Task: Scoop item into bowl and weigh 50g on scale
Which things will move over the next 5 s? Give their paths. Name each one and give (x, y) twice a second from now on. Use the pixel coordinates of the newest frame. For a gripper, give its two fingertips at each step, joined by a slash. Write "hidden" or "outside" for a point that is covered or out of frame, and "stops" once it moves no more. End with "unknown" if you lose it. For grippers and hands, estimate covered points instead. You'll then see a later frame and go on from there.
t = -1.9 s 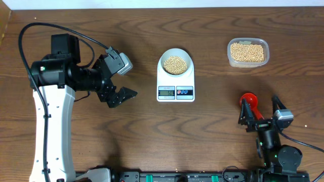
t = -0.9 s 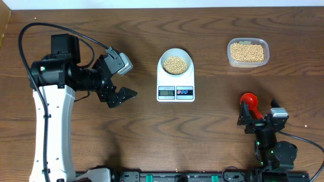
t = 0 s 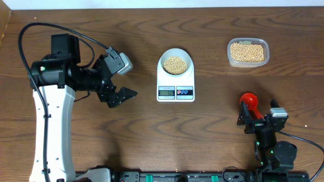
robot's left gripper: (123, 70)/(135, 93) (123, 70)/(135, 93) (123, 70)/(135, 93) (123, 70)/(135, 93) (120, 72)/(134, 100) (117, 78)/(133, 109) (115, 84)/(133, 117) (115, 87)/(132, 120) (115, 88)/(132, 121) (117, 108)/(135, 142) (126, 115)/(144, 142)

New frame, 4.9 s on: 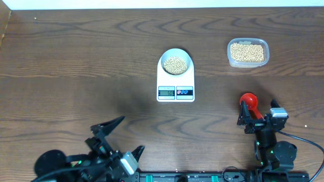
robot's left gripper: (125, 118)/(142, 146) (124, 112)/(147, 136) (112, 110)/(139, 126) (110, 104)/(136, 116) (109, 102)/(135, 112) (109, 102)/(134, 111) (107, 100)/(132, 108) (107, 100)/(132, 108) (102, 100)/(128, 106) (100, 101)/(125, 104) (95, 102)/(120, 102)

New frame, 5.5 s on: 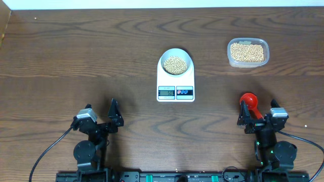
robot's left gripper: (91, 104)/(114, 101) (96, 103)/(121, 102) stops

